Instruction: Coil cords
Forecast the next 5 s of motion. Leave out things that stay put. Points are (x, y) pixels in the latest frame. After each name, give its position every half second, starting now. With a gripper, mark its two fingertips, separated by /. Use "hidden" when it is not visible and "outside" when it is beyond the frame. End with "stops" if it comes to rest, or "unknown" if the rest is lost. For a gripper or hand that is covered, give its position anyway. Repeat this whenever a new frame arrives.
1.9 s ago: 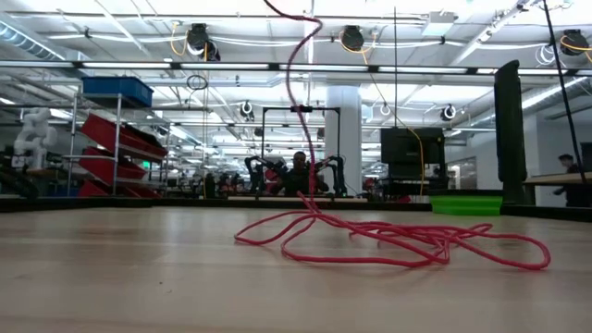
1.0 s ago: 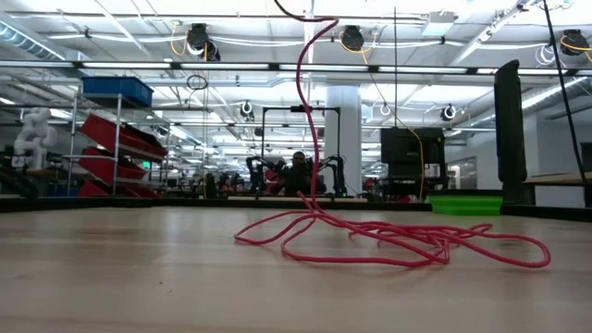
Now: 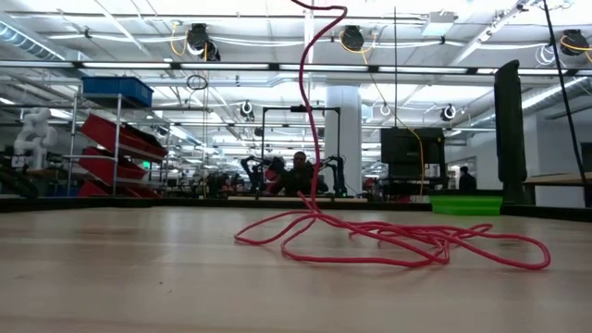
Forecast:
red cord: (373, 209) (374, 209) (372, 209) (372, 209) (380, 213) (384, 215) stops

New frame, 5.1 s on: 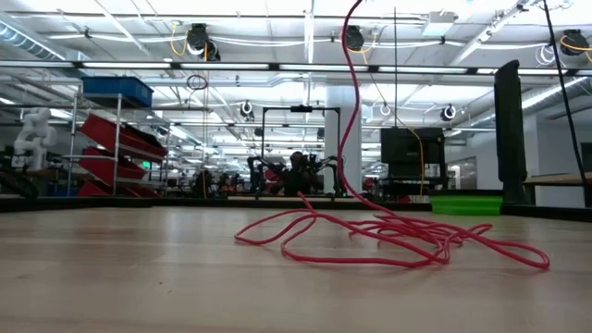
robot's left gripper: outside outside (390, 8)/(390, 8) (380, 5)/outside outside outside outside outside outside outside outside

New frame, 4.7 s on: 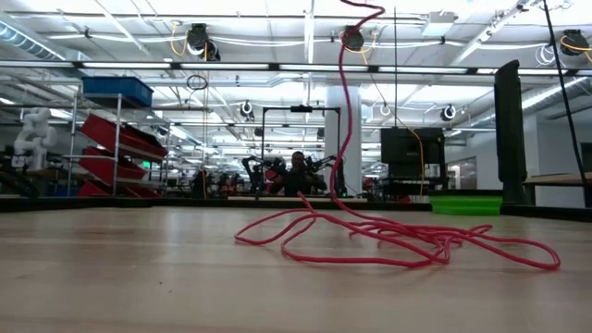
red cord: (388, 210) (388, 210) (388, 210) (388, 210) (387, 210) (384, 211) (394, 200) (384, 196) (376, 200) (373, 205) (392, 191)

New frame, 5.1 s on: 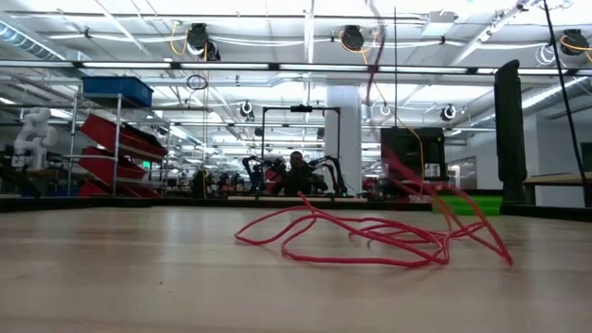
red cord: (397, 188) (412, 178) (426, 168) (422, 173) (429, 218) (431, 227) (439, 216) (437, 221) (433, 230) (432, 235) (437, 217)

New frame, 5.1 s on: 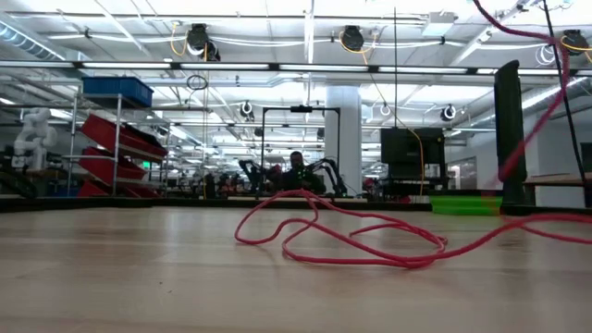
red cord: (438, 212) (413, 199) (427, 212) (438, 225) (436, 226) (432, 223) (432, 223) (434, 213) (436, 218) (440, 218) (437, 223)

